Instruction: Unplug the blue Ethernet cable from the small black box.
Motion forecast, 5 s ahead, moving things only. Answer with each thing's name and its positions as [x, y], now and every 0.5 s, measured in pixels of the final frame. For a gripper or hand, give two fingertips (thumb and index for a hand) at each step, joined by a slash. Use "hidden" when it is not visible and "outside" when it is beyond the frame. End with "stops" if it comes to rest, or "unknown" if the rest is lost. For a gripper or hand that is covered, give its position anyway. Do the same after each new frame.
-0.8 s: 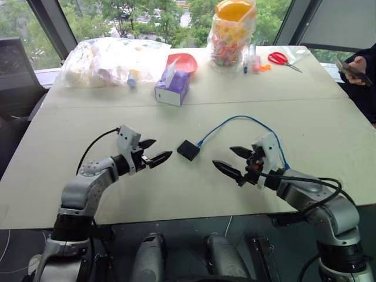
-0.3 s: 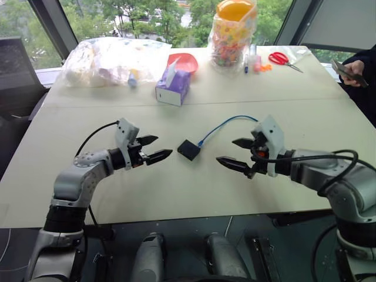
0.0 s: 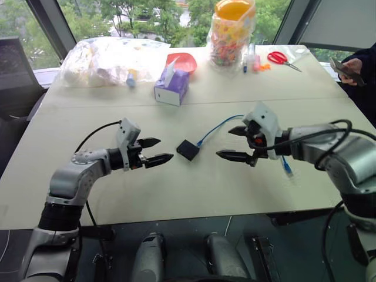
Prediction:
small black box: [189, 150] [189, 150] [185, 149] [187, 144] [192, 138] [187, 129] [187, 127] [182, 132] stops
blue Ethernet cable: [250, 133] [250, 133] [247, 133] [248, 132] [252, 131] [250, 131] [249, 131] [249, 138] [249, 143] [250, 144] [251, 145]
left gripper: [161, 140]/[174, 155] [160, 141]/[173, 157] [156, 140]/[170, 157] [159, 135]/[174, 151] [170, 128]/[182, 142] [182, 123]/[190, 134] [188, 122]/[192, 130] [184, 127]/[186, 134] [179, 126]/[181, 134] stops
right gripper: [228, 132]/[216, 153] [207, 137]/[208, 154] [193, 141]/[199, 151] [195, 140]/[198, 144] [200, 136]/[201, 139] [197, 127]/[198, 131] [196, 124]/[198, 128] [197, 123]/[194, 142] [194, 127]/[191, 146] [191, 132]/[190, 142] [191, 133]/[191, 142]
human hand: [342, 64]/[338, 74] [342, 61]/[339, 71] [335, 59]/[331, 69] [337, 63]/[333, 72] [342, 65]/[339, 75] [344, 66]/[341, 76] [345, 66]/[341, 77] [345, 66]/[341, 77] [345, 66]/[342, 77] [345, 66]/[342, 77] [345, 70]/[342, 77]

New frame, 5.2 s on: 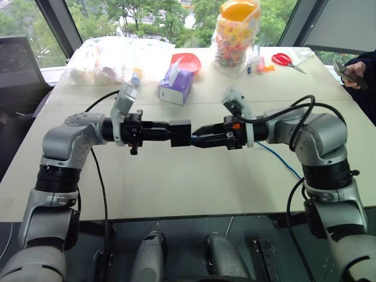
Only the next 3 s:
small black box: [180, 133] [179, 134] [175, 137] [169, 143] [194, 140] [196, 138] [192, 141]
blue Ethernet cable: [251, 145] [251, 147] [248, 148] [258, 133] [257, 137] stops
left gripper: [180, 127]/[182, 135] [179, 127]/[180, 136] [175, 131]/[176, 139] [170, 138]/[171, 146] [194, 136]/[197, 142] [196, 134]/[199, 141] [177, 133]/[187, 149]
right gripper: [192, 134]/[191, 142] [193, 136]/[190, 142] [192, 139]/[188, 145] [205, 119]/[204, 122] [222, 108]/[204, 120] [241, 116]/[222, 122] [241, 133]/[221, 139]

